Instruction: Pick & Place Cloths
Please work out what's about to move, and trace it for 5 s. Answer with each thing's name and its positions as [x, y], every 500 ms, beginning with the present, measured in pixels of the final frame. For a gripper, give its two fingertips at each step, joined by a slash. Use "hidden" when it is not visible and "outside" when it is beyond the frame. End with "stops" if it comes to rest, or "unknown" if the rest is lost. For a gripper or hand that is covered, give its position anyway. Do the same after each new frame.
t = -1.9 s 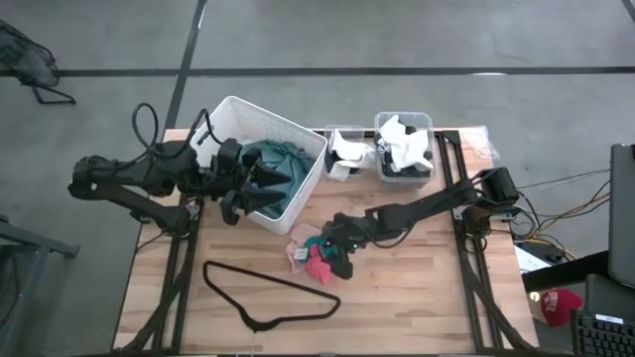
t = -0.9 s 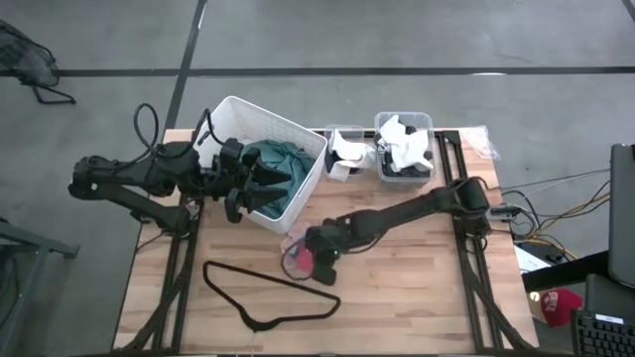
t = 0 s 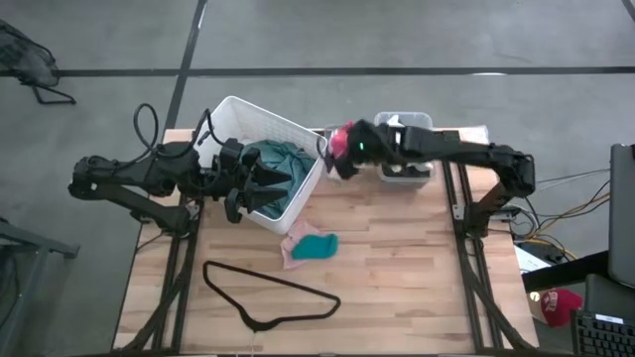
bright pink sock: [341, 140] [346, 149] stops
teal sock: [316, 247] [316, 247] [316, 247] [316, 247] [315, 247] [317, 232] [336, 164] [350, 140] [354, 139] stops
robot's right gripper: [347, 150]/[348, 149] [348, 147]/[351, 145] [338, 154]/[348, 147] [321, 216]/[328, 201] [321, 244]/[325, 232] [326, 237]/[326, 237] [357, 157]/[357, 157] [355, 134]/[355, 134] [345, 147]/[349, 146] [337, 147]/[346, 141] [323, 205]/[330, 193]

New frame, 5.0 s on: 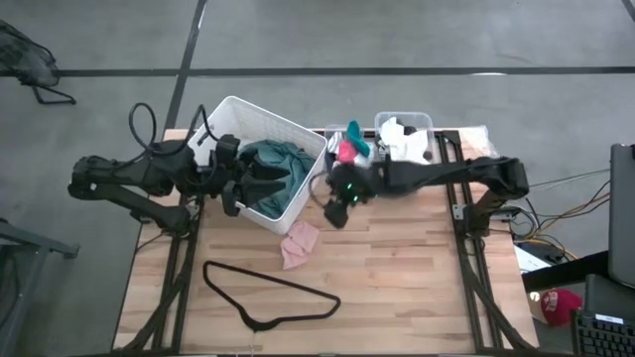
pale pink cloth: [300, 245] [300, 245] [299, 245] [302, 236] [319, 194] [337, 152] [347, 131] [346, 140] [345, 148] stops
robot's left gripper: [289, 172]/[285, 184] [279, 166]/[273, 177] [277, 164]/[270, 173] [276, 167]/[268, 176] [276, 168]/[268, 178] [276, 169]/[268, 178] [277, 169]/[269, 179] [277, 172]/[269, 182] [279, 175]/[274, 188] [273, 210]/[273, 211] [224, 220]/[223, 221]
robot's right gripper: [323, 205]/[330, 193] [308, 235]/[315, 224] [305, 245]/[312, 233] [318, 246]/[318, 245] [332, 229]/[332, 228] [345, 162]/[345, 162] [359, 119]/[359, 119] [350, 145]/[352, 144] [339, 149]/[349, 142] [338, 167]/[338, 167] [375, 176]/[375, 176]

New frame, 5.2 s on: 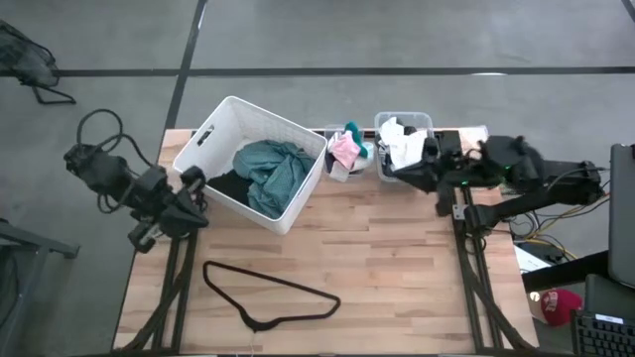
robot's left gripper: [213, 224]/[212, 225] [212, 251]/[211, 251] [215, 271]/[214, 271] [210, 270]/[210, 270] [213, 271]/[213, 272] [215, 276]/[214, 277] stops
robot's right gripper: [392, 175]/[392, 175] [406, 206]/[406, 206] [410, 225]/[410, 225] [415, 227]/[415, 227] [411, 231]/[411, 231] stops

